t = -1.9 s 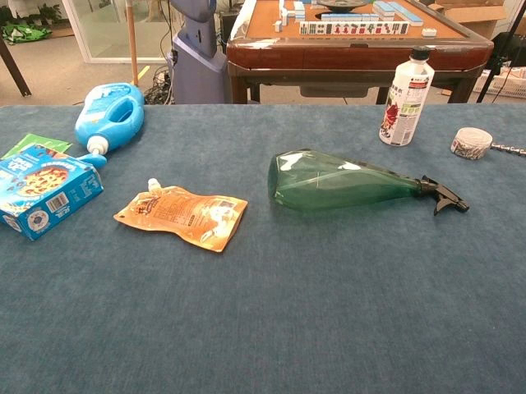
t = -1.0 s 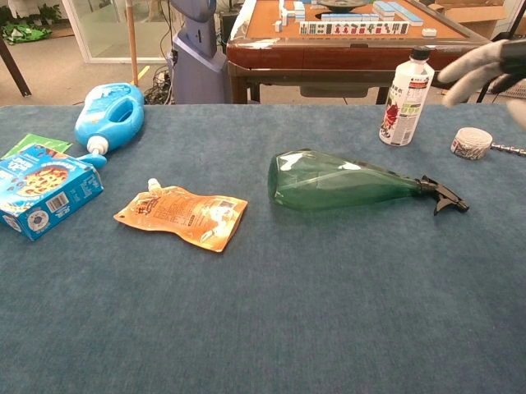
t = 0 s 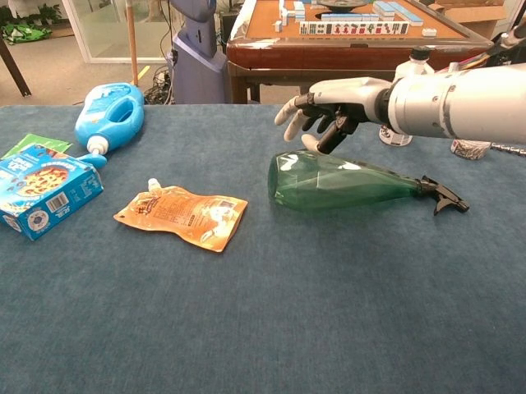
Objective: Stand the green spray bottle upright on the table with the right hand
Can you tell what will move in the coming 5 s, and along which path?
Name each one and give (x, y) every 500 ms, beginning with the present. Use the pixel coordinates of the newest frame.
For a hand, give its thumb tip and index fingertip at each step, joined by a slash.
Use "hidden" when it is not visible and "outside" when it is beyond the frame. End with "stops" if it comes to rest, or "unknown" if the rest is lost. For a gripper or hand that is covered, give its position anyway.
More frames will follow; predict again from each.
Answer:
green spray bottle: (349, 183) (352, 191) (354, 207) (394, 224) (371, 226) (377, 229) (363, 230) (356, 230) (330, 232) (324, 235) (321, 238)
five-fingered robot hand: (304, 138)/(277, 122) (302, 154)/(275, 142) (334, 193)/(295, 188) (404, 232)/(351, 224) (447, 211)/(387, 168) (447, 170)/(401, 149) (405, 148)/(361, 143) (361, 156)/(323, 155) (314, 165)/(279, 154) (303, 184)/(265, 128) (288, 226)/(230, 148)

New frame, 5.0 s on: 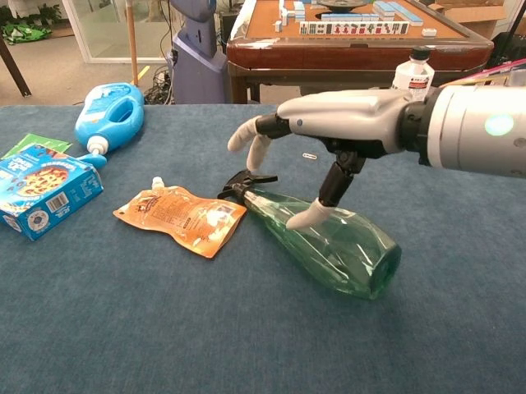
green spray bottle: (321, 238) (321, 236) (366, 210) (380, 185) (381, 186) (382, 188) (376, 202) (374, 208) stops
five-fingered robot hand: (288, 226)/(230, 148) (344, 312)/(284, 261) (420, 271)/(365, 231) (433, 218)/(390, 183) (353, 159)/(320, 138) (347, 146)/(320, 149) (330, 163)/(303, 173) (311, 195)/(281, 161) (321, 228)/(286, 179) (334, 236)/(307, 195) (334, 236)/(317, 204)

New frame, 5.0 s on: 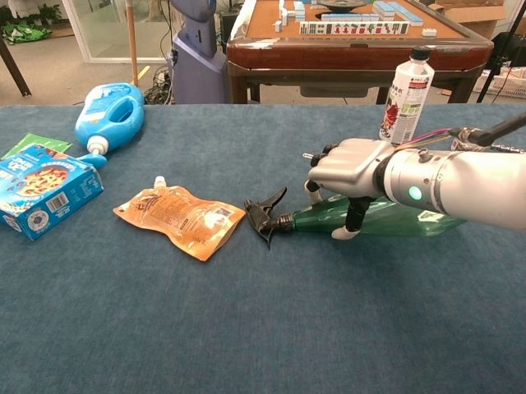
green spray bottle: (375, 209) (341, 183) (323, 151) (321, 137) (326, 132) (339, 147) (342, 156) (334, 156) (333, 149) stops
five-fingered robot hand: (334, 236)/(317, 204) (332, 207)/(305, 180) (313, 165)/(291, 134) (314, 134)/(296, 103) (327, 123)/(304, 102) (342, 121)/(314, 112) (349, 121)/(320, 112) (343, 126)/(314, 109) (340, 129)/(312, 82) (344, 139)/(320, 73) (359, 148)/(338, 79)

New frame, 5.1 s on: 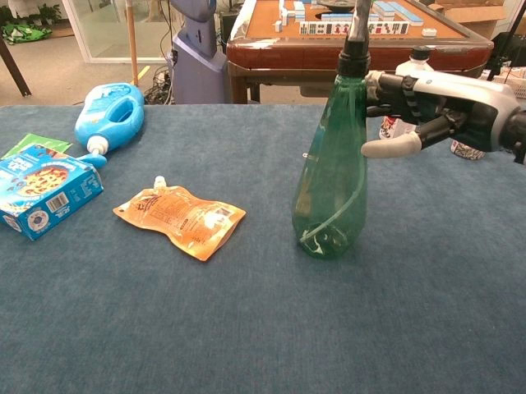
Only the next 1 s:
five-fingered robot hand: (362, 149)/(343, 80) (441, 154)/(408, 62) outside

